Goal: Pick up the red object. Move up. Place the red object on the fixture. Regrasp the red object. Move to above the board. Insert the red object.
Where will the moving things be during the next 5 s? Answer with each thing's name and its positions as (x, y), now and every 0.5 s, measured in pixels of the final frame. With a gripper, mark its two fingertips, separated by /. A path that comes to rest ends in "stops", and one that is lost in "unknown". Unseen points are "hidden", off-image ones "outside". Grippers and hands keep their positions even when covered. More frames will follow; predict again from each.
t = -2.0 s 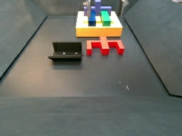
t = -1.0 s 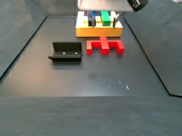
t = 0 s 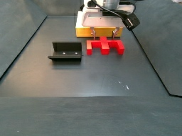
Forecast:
red three-pronged block: (105, 45) (105, 45) (108, 46) (108, 46) (108, 45) (108, 41) (107, 38) (98, 35) (88, 31) (81, 31) (74, 31)
gripper: (94, 39)/(111, 39) (95, 41)/(112, 41) (102, 42)/(109, 42) (102, 42)/(110, 41) (102, 41)/(110, 41) (103, 36)/(110, 36) (101, 34)/(109, 34) (91, 30)/(100, 29) (82, 23)/(92, 23) (74, 22)/(84, 22) (67, 21)/(77, 20)

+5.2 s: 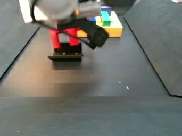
red three-pronged block: (72, 32) (67, 38) (63, 45) stops
gripper: (65, 21)/(75, 20) (57, 26)/(67, 25) (58, 33)/(67, 33) (51, 32)/(72, 32) (50, 29)/(72, 30) (49, 31)/(71, 32) (50, 33)/(72, 33) (52, 31)/(74, 31) (54, 32)/(76, 34) (54, 35)/(75, 37) (55, 37)/(76, 39)

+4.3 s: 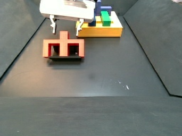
red three-pronged block: (64, 46) (64, 46) (63, 46) (63, 46) (64, 45) (65, 44) (65, 43) (64, 40) (59, 16) (56, 2) hidden
gripper: (55, 34)/(76, 36) (54, 35)/(76, 37) (54, 37)/(74, 40) (54, 38)/(74, 39) (54, 38)/(75, 39) (61, 37)/(70, 38) (61, 35)/(70, 36) (62, 36)/(71, 37) (59, 16)/(69, 17) outside outside

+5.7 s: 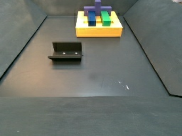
red three-pronged block: hidden hidden hidden hidden (100, 6) (99, 7) (99, 6) (99, 6) (100, 7) (100, 8) (100, 12)
gripper: outside outside outside outside outside outside/(102, 0) outside/(103, 0) outside (96, 0)/(103, 1) (96, 2)/(104, 2) (96, 5)/(103, 5)

